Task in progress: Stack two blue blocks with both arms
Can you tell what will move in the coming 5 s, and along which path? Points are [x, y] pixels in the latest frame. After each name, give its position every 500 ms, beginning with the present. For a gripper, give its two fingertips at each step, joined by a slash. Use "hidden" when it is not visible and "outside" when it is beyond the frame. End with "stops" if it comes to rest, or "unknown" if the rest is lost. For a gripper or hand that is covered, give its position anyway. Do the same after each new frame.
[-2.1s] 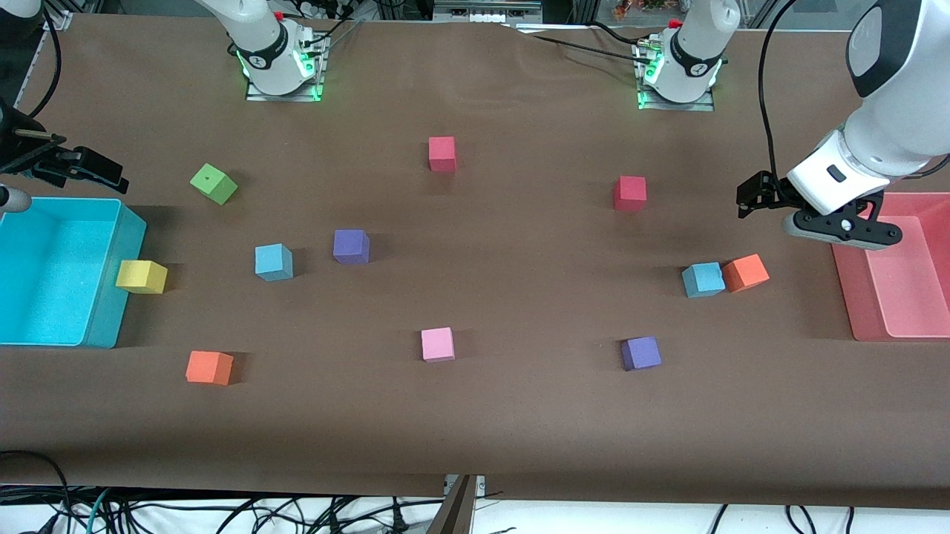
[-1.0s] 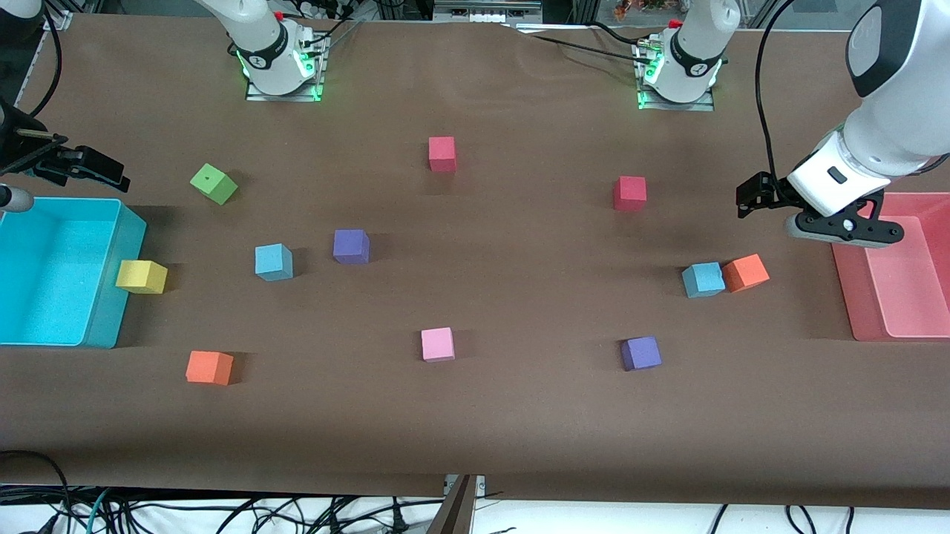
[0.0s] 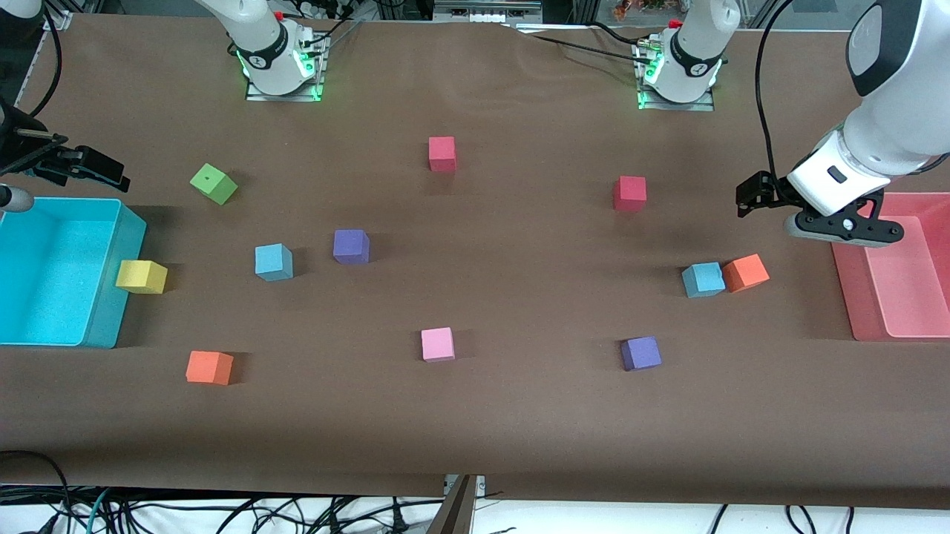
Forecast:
light blue block: [273, 263] [273, 263] [273, 263] [273, 263] [273, 263] [273, 263] [273, 263] [282, 263] [303, 264] [322, 266] hidden
robot's right gripper: [69, 181]/[125, 187] [69, 181]/[125, 187] [69, 181]/[125, 187] [129, 203]/[183, 204] [208, 254]/[255, 251] [237, 260]/[279, 257] [249, 265]/[288, 258] [257, 266]/[290, 257] [262, 263]/[284, 257] [318, 261]/[344, 256] [418, 246]/[443, 245]

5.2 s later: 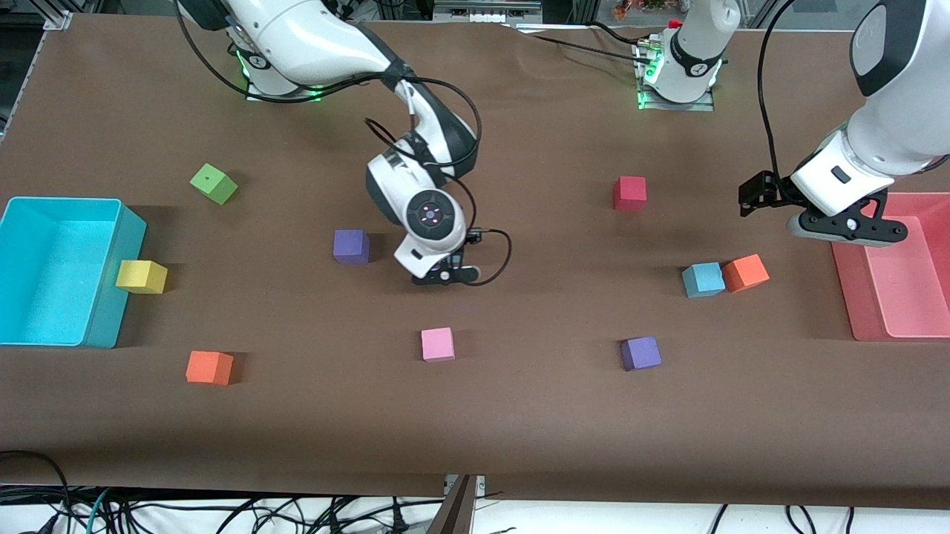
robot's left gripper: [744, 211]/[800, 219] [744, 211]/[800, 219] [745, 211]/[801, 219] [745, 211]/[801, 218] [746, 214]/[802, 221] [732, 236]/[784, 242] [710, 252]/[757, 257] [689, 275]/[731, 275] [690, 279]/[730, 278] stops
robot's right gripper: [436, 244]/[460, 242] [470, 237]/[492, 235] [475, 237]/[496, 234] [473, 242]/[509, 238] [468, 246]/[508, 241] [433, 259]/[473, 241] [425, 284]/[458, 258] [431, 269]/[455, 236] [448, 263]/[465, 227] [466, 252]/[479, 216] [467, 251]/[477, 215]

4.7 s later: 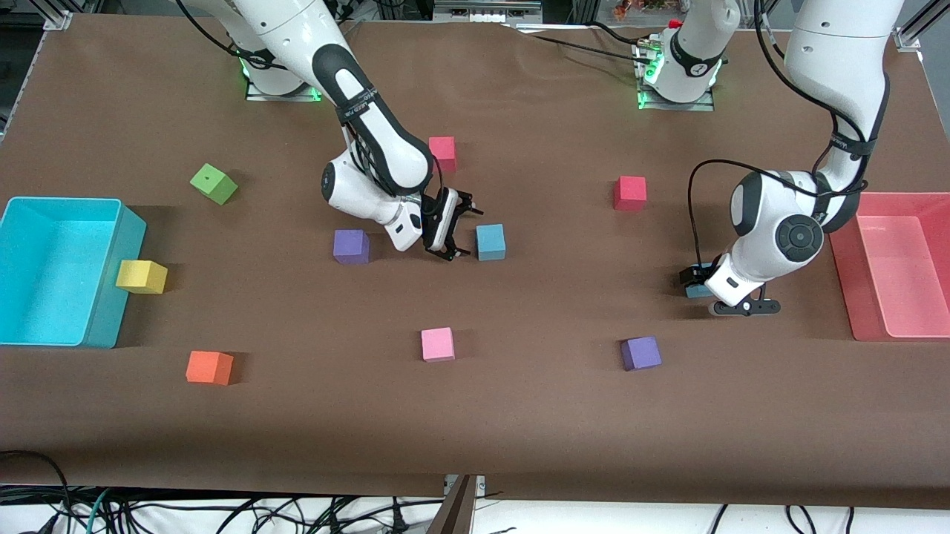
light blue block: [702, 279] [702, 279] [705, 278] [702, 269] [616, 248] [538, 229] [498, 227] [490, 227] hidden hidden hidden
robot's left gripper: [686, 283]/[725, 282] [686, 283]/[722, 282] [692, 281]/[716, 282] [699, 270]/[725, 273] [608, 247]/[634, 251] [527, 216]/[552, 219] [496, 219]/[521, 219] [476, 220]/[500, 221] [477, 225]/[500, 225] stops

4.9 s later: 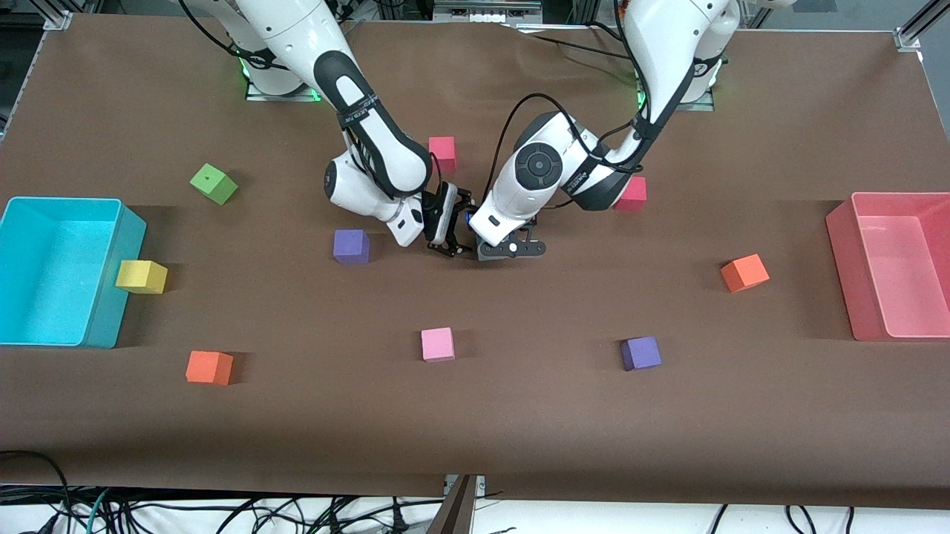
robot's left gripper: [480, 230]/[503, 230] [469, 233]/[508, 231] [472, 243]/[512, 240] [528, 262]/[571, 261] [635, 239]/[683, 242] [736, 219]/[789, 222] [744, 217]/[798, 219] stops
robot's right gripper: [469, 248]/[479, 212] [469, 247]/[478, 211] [466, 245]/[476, 209] [450, 227]/[461, 190] [438, 219]/[454, 182] [427, 218]/[446, 179] [352, 210]/[375, 171] [218, 211]/[265, 200] [86, 174]/[144, 179] [44, 156]/[102, 163] [60, 165]/[118, 171]

